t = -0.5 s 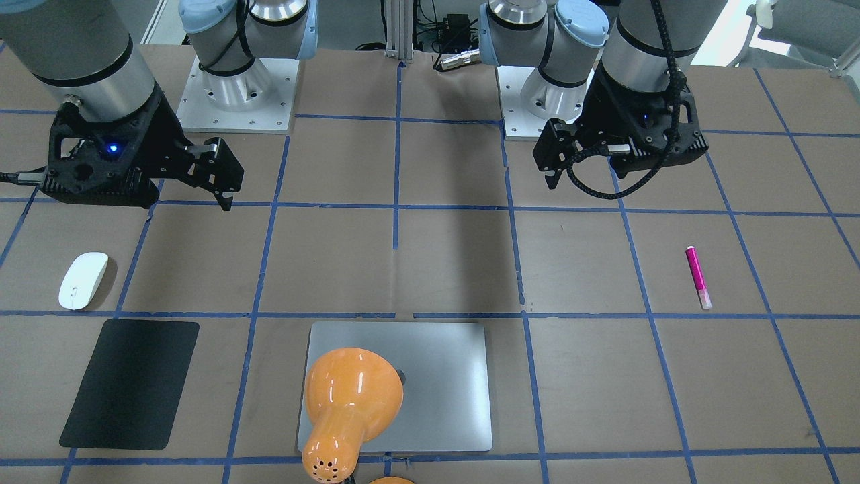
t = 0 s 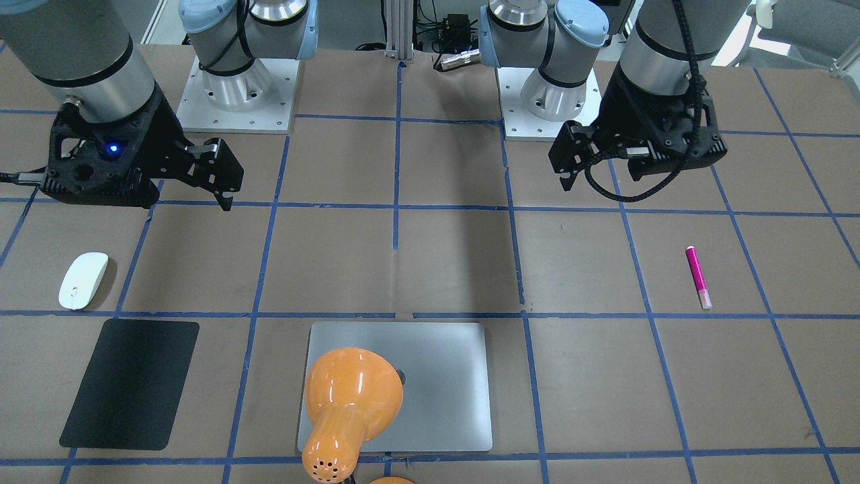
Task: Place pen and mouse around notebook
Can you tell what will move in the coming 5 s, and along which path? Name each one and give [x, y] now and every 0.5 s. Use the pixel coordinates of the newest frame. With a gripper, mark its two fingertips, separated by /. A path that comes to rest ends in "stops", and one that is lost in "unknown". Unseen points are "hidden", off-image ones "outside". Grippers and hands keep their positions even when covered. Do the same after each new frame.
pink pen: [697, 277] [697, 277] [697, 277] [697, 277] [694, 279] [687, 283] [680, 286] [612, 278] [516, 264] [434, 255] [405, 262]
white computer mouse: [83, 280] [83, 280] [83, 280] [83, 280] [78, 284] [65, 293] [52, 302] [74, 328] [111, 362] [140, 389] [141, 389]
robot's left gripper: [629, 177]/[566, 186] [704, 197]/[646, 200] [732, 245]/[683, 240] [713, 266]/[670, 259] [702, 269]/[671, 264] [695, 271]/[684, 269] [683, 272]/[673, 273] [611, 276]/[602, 281] [496, 264]/[489, 272] [424, 248]/[420, 258] [392, 258]/[390, 268]
robot's right gripper: [228, 206]/[156, 204] [211, 216]/[141, 216] [134, 264]/[74, 266] [102, 284]/[51, 285] [108, 276]/[58, 277] [110, 275]/[68, 276] [87, 286]/[52, 285] [117, 333]/[79, 332] [161, 379]/[124, 379] stops

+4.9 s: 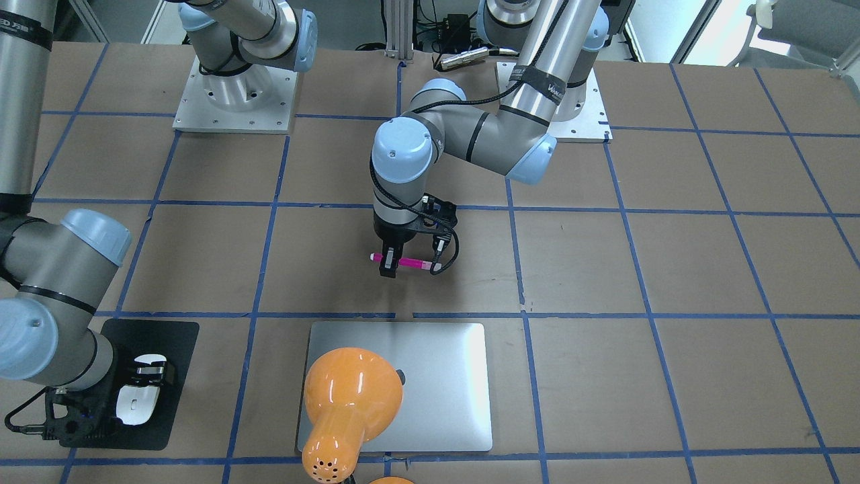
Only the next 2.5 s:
robot's left gripper: [396, 258]/[393, 268] [388, 251]/[383, 271] [406, 229]/[387, 268] [479, 199]/[431, 221] [580, 170]/[521, 176] [607, 167]/[546, 171]
robot's right gripper: [165, 381]/[128, 383] [160, 374]/[102, 376] [174, 317]/[108, 321] [218, 204]/[144, 205] [227, 190]/[153, 188] [228, 193]/[154, 191]

